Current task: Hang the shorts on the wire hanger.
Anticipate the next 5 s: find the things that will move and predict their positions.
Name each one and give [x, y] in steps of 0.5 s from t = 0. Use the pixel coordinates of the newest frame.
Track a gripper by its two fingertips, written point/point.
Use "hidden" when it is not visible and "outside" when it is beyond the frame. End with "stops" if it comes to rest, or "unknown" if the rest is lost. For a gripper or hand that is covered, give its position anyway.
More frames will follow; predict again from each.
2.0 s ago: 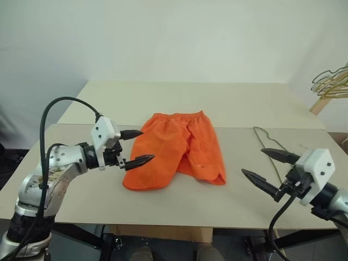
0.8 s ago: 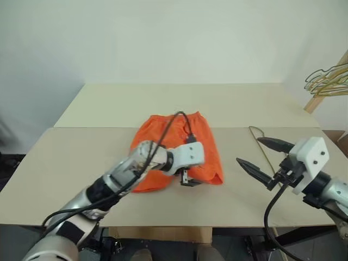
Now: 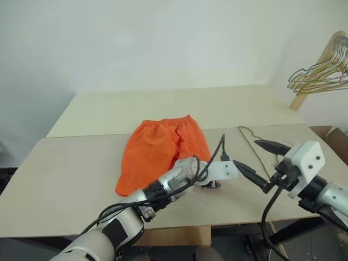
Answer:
orange shorts: [164, 154] [157, 154] [151, 157] [140, 156] [136, 159] [139, 160] [157, 158] [177, 160] [171, 170] [171, 167] [171, 166]
olive wire hanger: [263, 150] [258, 149] [256, 149] [260, 149] [265, 150] [271, 152] [271, 151] [265, 149] [259, 147] [263, 148] [264, 148]
left gripper: [219, 170]/[221, 185] [202, 168]/[203, 173] [169, 173]/[170, 176] [142, 182]/[142, 184] [121, 195]/[121, 197] [117, 198]/[117, 200] [123, 190]/[122, 192] [130, 181]/[128, 184] [129, 191]/[126, 199] [136, 202]/[135, 215] [134, 204]/[133, 208]
right gripper: [254, 141]/[233, 160] [254, 140]/[233, 159] [236, 142]/[218, 164] [198, 143]/[189, 163] [188, 147]/[183, 160] [192, 150]/[191, 155] [215, 153]/[214, 155] [236, 159]/[235, 161] [224, 171]/[223, 173] stops

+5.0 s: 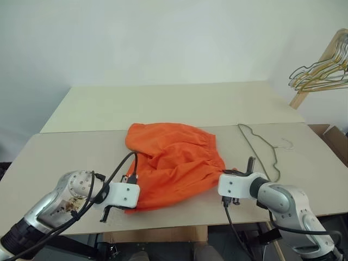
orange shorts: [171, 166] [171, 146] [170, 122] [171, 56] [175, 80] [166, 143] [163, 137] [165, 118] [172, 65] [183, 102] [171, 137]
olive wire hanger: [264, 148] [264, 147] [264, 147] [265, 141] [263, 145] [248, 144] [256, 146] [258, 146] [263, 146] [257, 142] [249, 141]
left gripper: [134, 204]/[133, 208] [136, 159]/[136, 162] [139, 103]/[139, 106] [136, 0]/[135, 2] [140, 36]/[140, 39] [121, 167]/[121, 170] [126, 152]/[126, 156] [138, 104]/[138, 108] [150, 11]/[150, 14] [149, 78]/[149, 81] [128, 156]/[128, 159]
right gripper: [222, 170]/[222, 172] [220, 140]/[220, 143] [217, 104]/[217, 107] [229, 15]/[228, 17] [229, 88]/[228, 91] [208, 144]/[208, 145] [211, 130]/[210, 132] [219, 104]/[218, 107] [233, 40]/[232, 42] [240, 90]/[239, 93] [222, 138]/[222, 141]

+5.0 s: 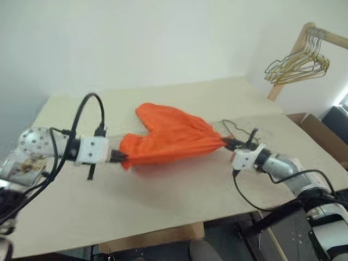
orange shorts: [171, 137] [174, 167] [181, 179] [181, 179] [182, 179] [182, 179] [182, 179] [178, 180] [174, 181] stops
olive wire hanger: [249, 141] [262, 149] [261, 149] [261, 149] [262, 149] [260, 142] [248, 105] [229, 106] [218, 106] [212, 106] [213, 114]
left gripper: [128, 156]/[128, 159] [130, 204]/[129, 212] [142, 183]/[138, 201] [147, 134]/[148, 162] [171, 132]/[174, 160] [175, 128]/[179, 156] [179, 96]/[189, 121] [179, 98]/[187, 118] [181, 121]/[184, 136] [180, 135]/[181, 143] [177, 135]/[176, 138]
right gripper: [222, 138]/[222, 141] [224, 168]/[226, 173] [251, 173]/[250, 187] [274, 167]/[265, 185] [272, 169]/[269, 175] [274, 160]/[274, 163] [282, 120]/[281, 122] [272, 109]/[271, 112] [264, 103]/[263, 105] [260, 101]/[257, 106] [257, 114]/[247, 131]

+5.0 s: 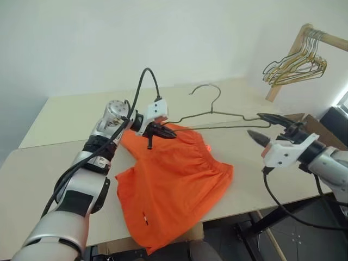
orange shorts: [171, 181] [172, 181] [176, 180] [178, 180] [178, 180] [178, 180] [178, 180] [181, 180] [185, 179] stops
olive wire hanger: [213, 114] [199, 134] [199, 142] [201, 144] [200, 143] [202, 167] [202, 166] [204, 166] [207, 162] [206, 152] [204, 142]
left gripper: [177, 135]/[176, 138] [163, 144]/[163, 146] [161, 148]/[161, 150] [164, 148]/[163, 150] [165, 148]/[162, 157] [167, 142]/[161, 162] [168, 147]/[161, 166] [168, 149]/[162, 170] [167, 150]/[162, 170] [167, 143]/[163, 163] [167, 136]/[165, 155]
right gripper: [257, 114]/[247, 131] [252, 118]/[242, 145] [239, 141]/[233, 164] [232, 158]/[229, 165] [232, 158]/[230, 164] [231, 163]/[229, 167] [236, 167]/[232, 176] [243, 178]/[239, 189] [244, 180]/[243, 183] [246, 168]/[246, 171] [249, 157]/[248, 159]

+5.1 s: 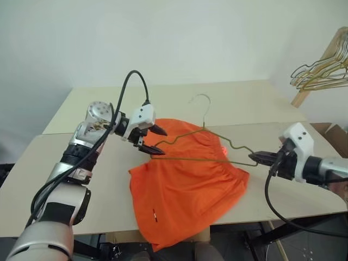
orange shorts: [184, 179] [181, 180] [181, 180] [181, 180] [181, 180] [181, 180] [182, 180] [183, 179] [183, 179] [183, 180] [170, 187]
olive wire hanger: [204, 140] [203, 129] [203, 129] [203, 133] [204, 137] [206, 140] [227, 144] [248, 150] [265, 163] [269, 172] [258, 183]
left gripper: [167, 135]/[165, 154] [169, 144]/[168, 154] [168, 148]/[167, 151] [167, 149]/[166, 151] [167, 150]/[167, 152] [169, 150]/[168, 152] [162, 137]/[161, 150] [158, 127]/[156, 150] [162, 133]/[159, 157] [162, 138]/[158, 163] [162, 140]/[157, 165]
right gripper: [249, 154]/[249, 157] [249, 144]/[249, 147] [251, 142]/[247, 148] [251, 140]/[243, 156] [243, 148]/[237, 162] [233, 163]/[232, 165] [246, 173]/[245, 175] [259, 184]/[259, 186] [275, 197]/[275, 199] [281, 209]/[281, 211] [278, 224]/[278, 226]

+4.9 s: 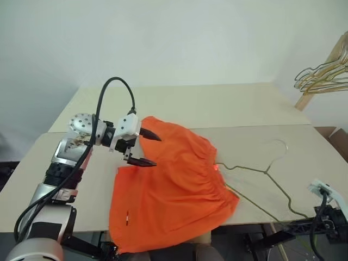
orange shorts: [170, 187] [169, 184] [174, 184] [173, 181] [175, 179] [172, 176] [167, 173] [164, 177] [160, 181] stops
olive wire hanger: [261, 184] [246, 177] [241, 167] [228, 159] [229, 154] [218, 145] [203, 135] [197, 137] [195, 140] [195, 138] [190, 138]
left gripper: [162, 140]/[157, 165] [162, 141]/[158, 165] [158, 142]/[154, 167] [155, 142]/[152, 167] [156, 142]/[152, 167] [155, 128]/[151, 154] [154, 110]/[150, 138] [162, 119]/[156, 139] [159, 145]/[158, 147] [162, 140]/[161, 142] [159, 144]/[158, 146]
right gripper: [283, 227]/[283, 229] [259, 213]/[259, 215] [251, 201]/[251, 202] [237, 188]/[237, 189] [233, 181]/[233, 182] [229, 172]/[229, 174] [224, 163]/[223, 165] [223, 162]/[222, 165] [223, 162]/[222, 164] [224, 157]/[222, 164] [271, 140]/[255, 158]

